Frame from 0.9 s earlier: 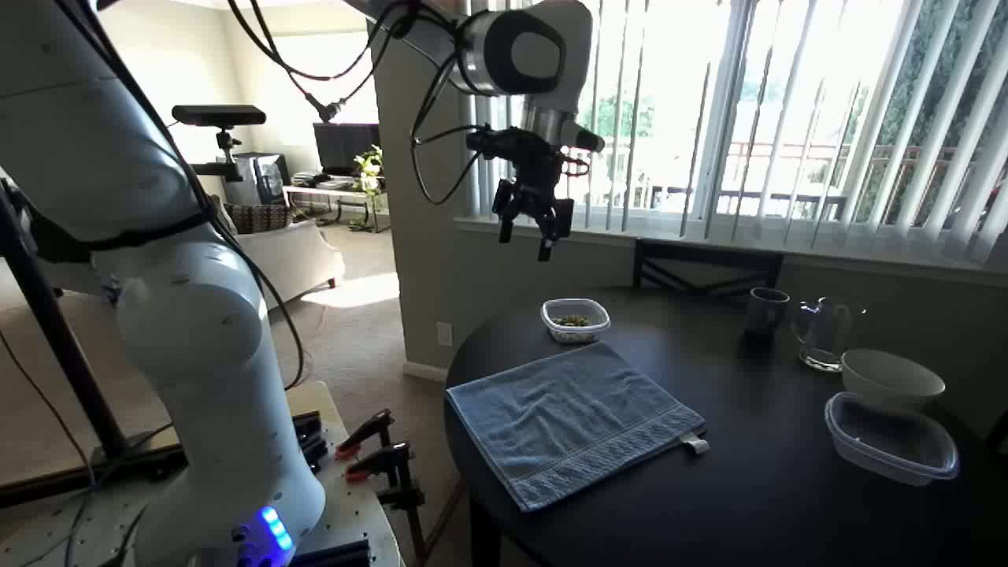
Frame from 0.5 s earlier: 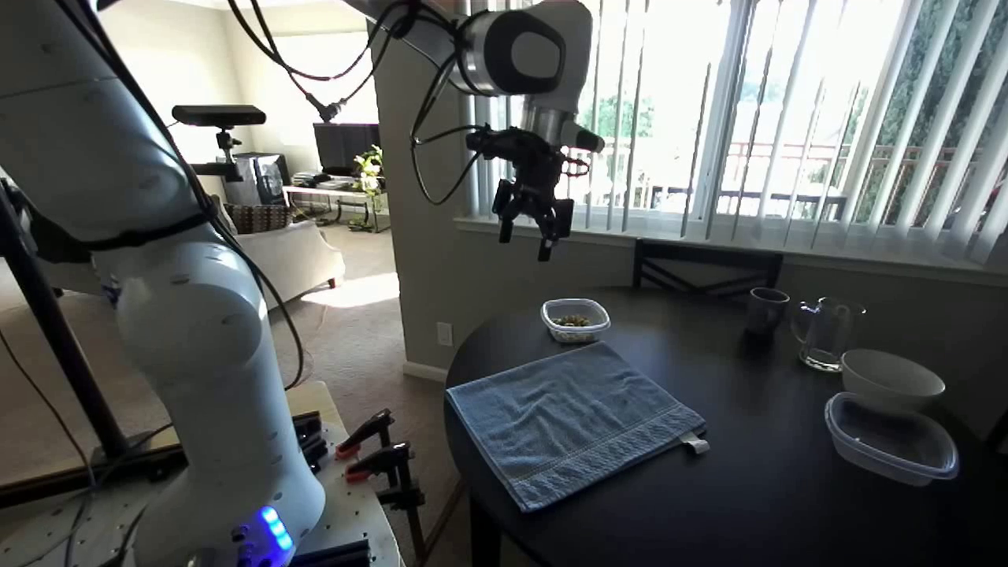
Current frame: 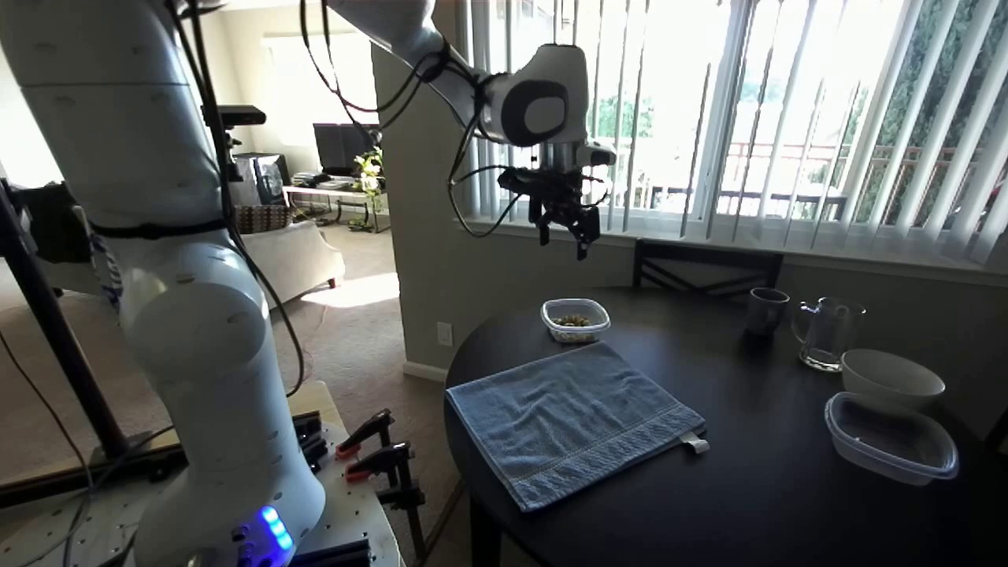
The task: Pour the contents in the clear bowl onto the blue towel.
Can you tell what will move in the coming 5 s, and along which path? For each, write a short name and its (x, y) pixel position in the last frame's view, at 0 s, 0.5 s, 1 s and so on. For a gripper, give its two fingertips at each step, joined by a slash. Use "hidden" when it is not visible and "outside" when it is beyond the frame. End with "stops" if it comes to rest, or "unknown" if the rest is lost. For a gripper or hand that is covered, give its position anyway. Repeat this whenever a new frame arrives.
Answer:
gripper: (580, 259)/(547, 246) (578, 294)/(557, 274) (598, 307)/(582, 287) (584, 324)/(571, 310) (575, 330)/(562, 317) (591, 335)/(580, 319) (603, 350)/(596, 337) (604, 340)/(602, 336) (597, 333)/(596, 332) (581, 315)/(580, 314) (592, 301)/(592, 301)

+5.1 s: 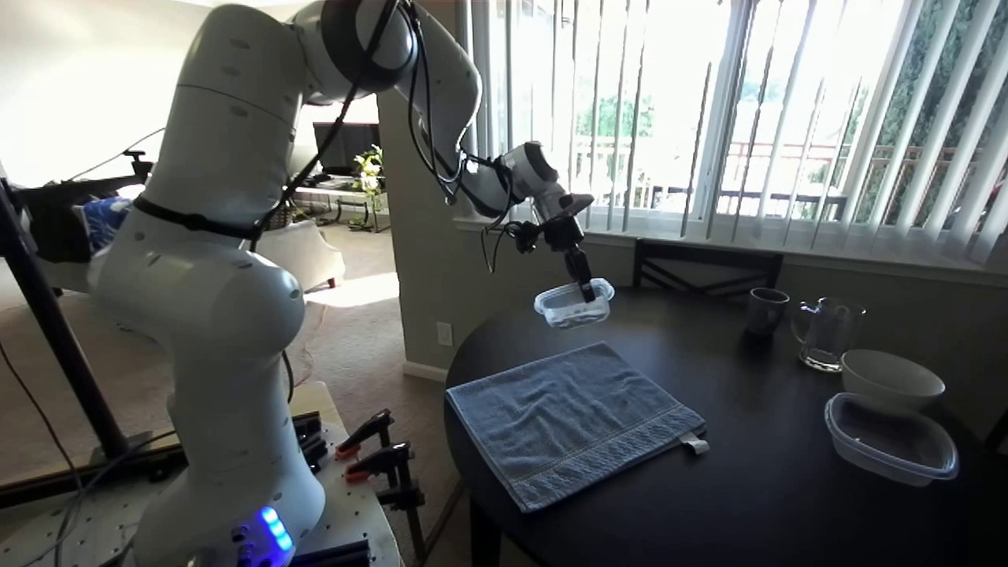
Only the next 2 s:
clear plastic bowl: (575, 304) (593, 325) (611, 340) (619, 337) (619, 332)
pile of small gold pieces: (576, 317) (595, 346) (611, 370) (608, 388) (602, 392)
gripper: (592, 301)/(592, 301) (604, 310)/(604, 311) (615, 317)/(615, 319) (615, 308)/(617, 310) (612, 298)/(614, 300)

